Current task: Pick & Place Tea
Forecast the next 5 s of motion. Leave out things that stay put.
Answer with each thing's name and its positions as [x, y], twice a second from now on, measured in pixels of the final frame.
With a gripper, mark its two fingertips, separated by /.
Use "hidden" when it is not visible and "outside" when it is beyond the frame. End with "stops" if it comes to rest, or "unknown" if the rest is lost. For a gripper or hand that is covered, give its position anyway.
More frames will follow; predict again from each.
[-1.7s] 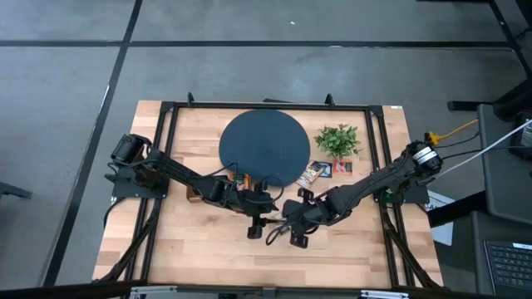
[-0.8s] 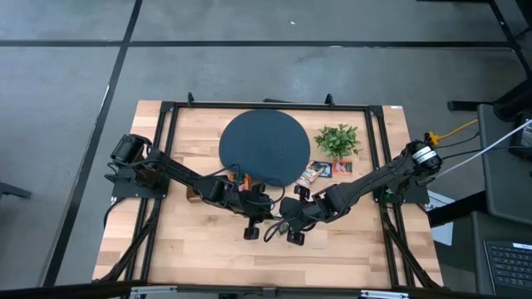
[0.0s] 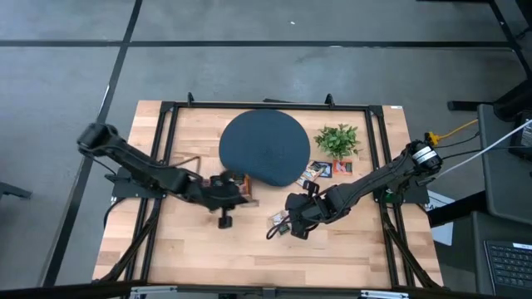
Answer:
beige tea packet: [249, 203] [213, 194] [200, 187] [197, 182] [197, 180] [197, 182] hidden hidden [196, 184] stops
robot's left gripper: [248, 202]/[248, 202] [214, 191]/[214, 191] [199, 184]/[199, 184] [194, 181]/[194, 181] [195, 178]/[196, 178] [195, 175]/[197, 180] [213, 184]/[213, 189] [235, 205]/[234, 210] [256, 219]/[255, 225] [261, 222]/[261, 228] [262, 220]/[261, 226]
robot's right gripper: [292, 213]/[294, 207] [294, 214]/[296, 208] [290, 216]/[292, 210] [290, 216]/[292, 210] [288, 216]/[291, 211] [288, 217]/[290, 211] [288, 217]/[290, 212] [299, 216]/[303, 211] [311, 221]/[315, 216] [307, 226]/[315, 215] [311, 223]/[317, 217]

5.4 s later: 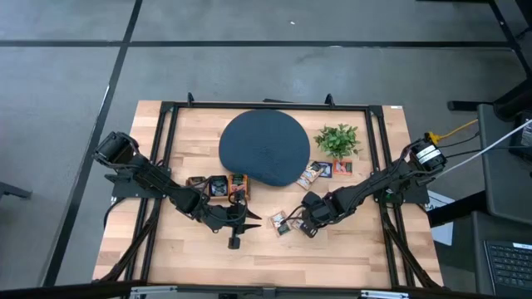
beige tea packet: [301, 224] [301, 224] [297, 226] [291, 226] [285, 224] stops
robot's left gripper: [262, 220]/[261, 225] [262, 220]/[261, 225] [262, 218]/[262, 224] [265, 205]/[266, 214] [275, 209]/[275, 220] [281, 213]/[280, 224] [280, 215]/[280, 223] [278, 216]/[278, 223] [275, 222]/[276, 223] [277, 218]/[277, 218] [277, 218]/[277, 218]
robot's right gripper: [311, 225]/[317, 219] [316, 220]/[316, 220] [311, 220]/[311, 220] [296, 218]/[296, 218] [293, 218]/[293, 218] [291, 218]/[291, 218] [289, 218]/[289, 218] [293, 220]/[295, 216] [289, 225]/[294, 216] [289, 223]/[293, 217] [291, 220]/[291, 220]

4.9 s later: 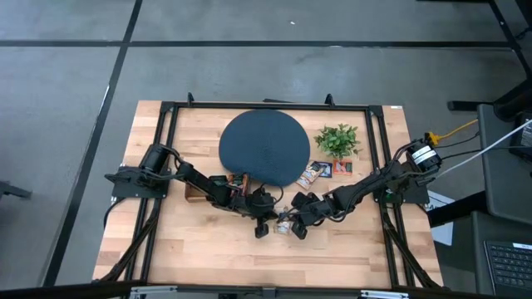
beige tea packet: [283, 226] [281, 226] [280, 227] [279, 227] [278, 228] [278, 228] [277, 227] [253, 222] [228, 216] [214, 204] [199, 192]
robot's left gripper: [278, 217]/[278, 217] [279, 218]/[279, 222] [278, 213]/[278, 222] [278, 221]/[277, 229] [279, 217]/[278, 225] [278, 218]/[277, 226] [274, 221]/[274, 225] [260, 220]/[260, 220] [223, 214]/[223, 214] [190, 192]/[190, 192] [189, 182]/[189, 182]
robot's right gripper: [291, 220]/[291, 220] [291, 220]/[291, 220] [284, 222]/[284, 222] [285, 223]/[285, 223] [285, 224]/[285, 224] [284, 223]/[284, 223] [282, 221]/[282, 221] [277, 219]/[278, 214] [276, 218]/[278, 210] stops

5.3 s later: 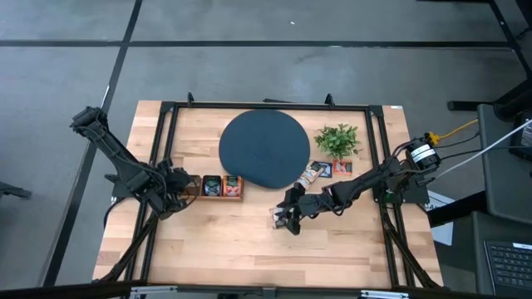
robot's left gripper: [188, 183]/[188, 184] [187, 182]/[188, 184] [189, 180]/[191, 186] [222, 197]/[223, 203] [260, 216]/[260, 219] [274, 215]/[274, 216] [273, 214]/[273, 215] [276, 216]/[276, 216] [276, 216]/[276, 216] [268, 209]/[268, 212] [257, 199]/[257, 207]
robot's right gripper: [276, 215]/[277, 208] [276, 215]/[277, 208] [278, 215]/[280, 208] [285, 218]/[288, 212] [288, 222]/[292, 216] [292, 223]/[296, 218] [290, 224]/[294, 219] [289, 223]/[292, 217] [289, 221]/[290, 220] [287, 223]/[287, 222] [279, 214]/[279, 214]

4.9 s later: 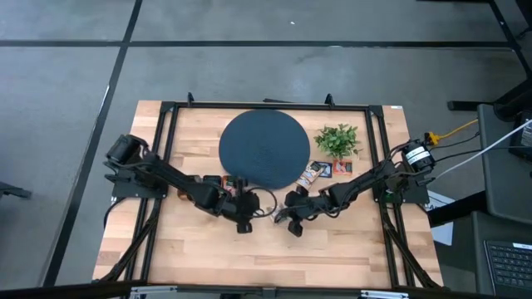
beige tea packet with dark label: [277, 215] [266, 209] [261, 201] [260, 199] [257, 195] [251, 191] [240, 190] [236, 191] [240, 194] [250, 213] [253, 220]
robot's left gripper: [258, 201]/[259, 208] [249, 198]/[250, 206] [251, 193]/[252, 199] [256, 195]/[257, 199] [257, 194]/[257, 194] [246, 188]/[246, 189] [233, 187]/[233, 187] [230, 187]/[230, 188] [238, 186]/[238, 190] [244, 209]/[242, 214] [252, 209]/[251, 215]
robot's right gripper: [282, 215]/[282, 215] [271, 208]/[271, 208] [266, 201]/[266, 200] [264, 199]/[264, 198] [268, 199]/[268, 195] [261, 204]/[263, 195] [242, 198]/[244, 187] [242, 192]/[242, 186] [244, 195]/[244, 195] [261, 219]/[261, 219] [265, 222]/[265, 221]

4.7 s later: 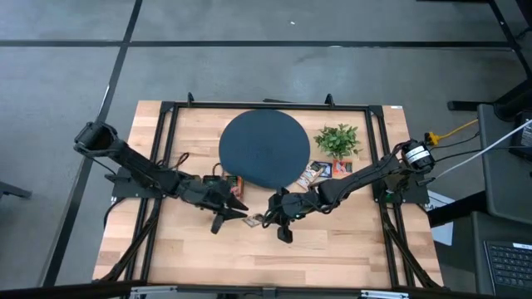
beige tea packet with dark label: [254, 220] [253, 219] [252, 218] [249, 216] [246, 214] [240, 209] [232, 200] [234, 193] [239, 194] [241, 198] [247, 206]
robot's left gripper: [248, 210]/[247, 216] [253, 210]/[252, 216] [257, 209]/[256, 214] [257, 211]/[257, 212] [254, 215]/[254, 215] [242, 204]/[242, 204] [227, 196]/[227, 196] [231, 188]/[231, 188] [235, 189]/[235, 189] [237, 193]/[237, 193] [242, 197]/[241, 202]
robot's right gripper: [265, 222]/[265, 222] [264, 222]/[264, 221] [263, 220]/[263, 220] [261, 218]/[261, 218] [260, 219]/[260, 217] [260, 217]/[260, 210] [246, 210]/[246, 202] [242, 200]/[242, 193] [242, 197]/[242, 196] [245, 199]/[245, 199] [250, 208]/[250, 208]

